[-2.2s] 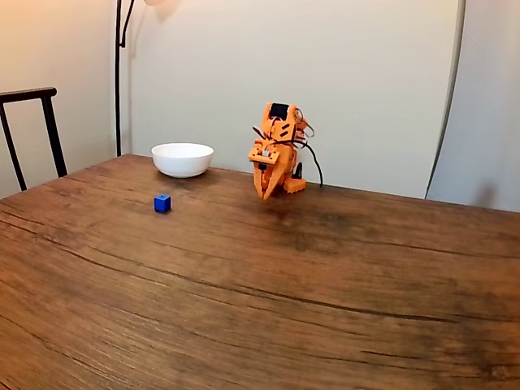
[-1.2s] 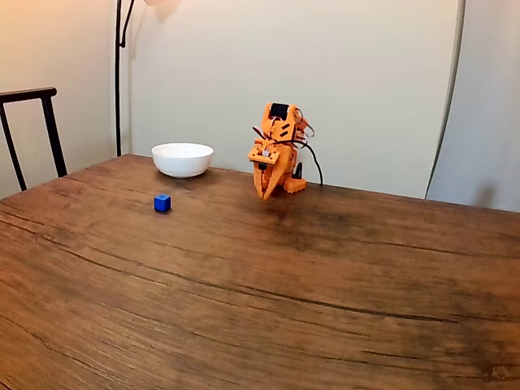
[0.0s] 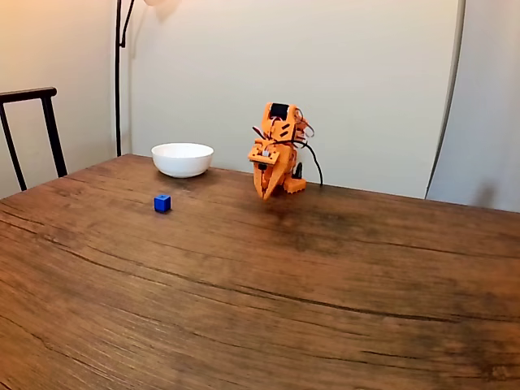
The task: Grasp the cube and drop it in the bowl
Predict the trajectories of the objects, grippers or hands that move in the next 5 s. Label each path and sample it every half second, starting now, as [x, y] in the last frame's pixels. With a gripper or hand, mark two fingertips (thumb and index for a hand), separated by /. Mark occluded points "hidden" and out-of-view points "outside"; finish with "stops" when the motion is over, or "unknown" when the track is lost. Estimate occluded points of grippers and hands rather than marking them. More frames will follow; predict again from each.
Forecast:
gripper: [262, 193]/[262, 193] [262, 193]/[262, 193] [262, 193]/[262, 193] [262, 193]/[262, 193] [262, 193]/[262, 193] [254, 159]/[254, 159] [222, 92]/[222, 92] [190, 58]/[190, 58] [153, 71]/[153, 71] [149, 108]/[149, 108] [145, 144]/[145, 144]

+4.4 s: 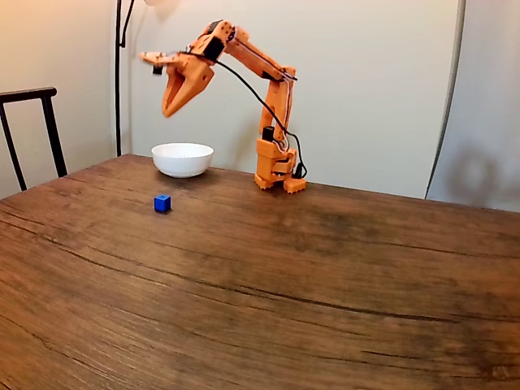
blue cube: [162, 203] [162, 203] [162, 203] [162, 203] [162, 203] [162, 203] [162, 203] [163, 203] [163, 204] [169, 205] [175, 201]
gripper: [149, 98]/[149, 98] [145, 141]/[145, 141] [144, 159]/[147, 160] [150, 178]/[162, 174] [153, 194]/[164, 187] [157, 205]/[167, 196] [161, 215]/[171, 204] [158, 218]/[167, 209] [154, 218]/[159, 213] [154, 219]/[157, 216] [162, 217]/[164, 214]

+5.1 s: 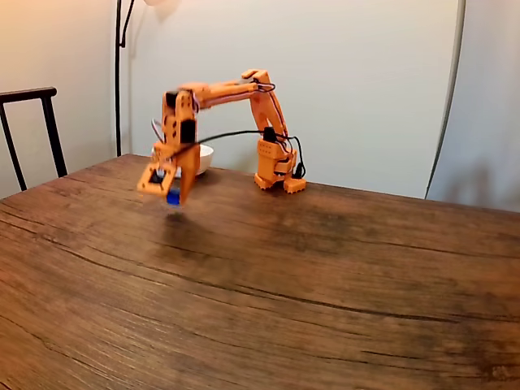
blue cube: [174, 197] [175, 149] [177, 101] [189, 111] [187, 124] [186, 142] hidden hidden hidden hidden hidden
human hand: outside outside outside outside [518, 135]/[514, 144] [518, 144]/[509, 154] outside outside outside outside outside
gripper: [158, 208]/[161, 206] [159, 150]/[162, 150] [160, 95]/[165, 99] [172, 106]/[178, 110] [169, 116]/[175, 119] [169, 127]/[185, 135] [172, 118]/[190, 126] [193, 89]/[197, 96] [222, 86]/[220, 88] [246, 88]/[246, 88] [258, 110]/[258, 110]

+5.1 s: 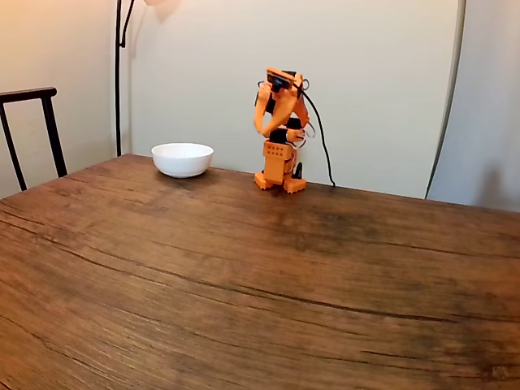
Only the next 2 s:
gripper: [263, 113]/[263, 113] [271, 123]/[271, 123] [265, 166]/[265, 166] [253, 186]/[253, 186] [248, 190]/[248, 190]

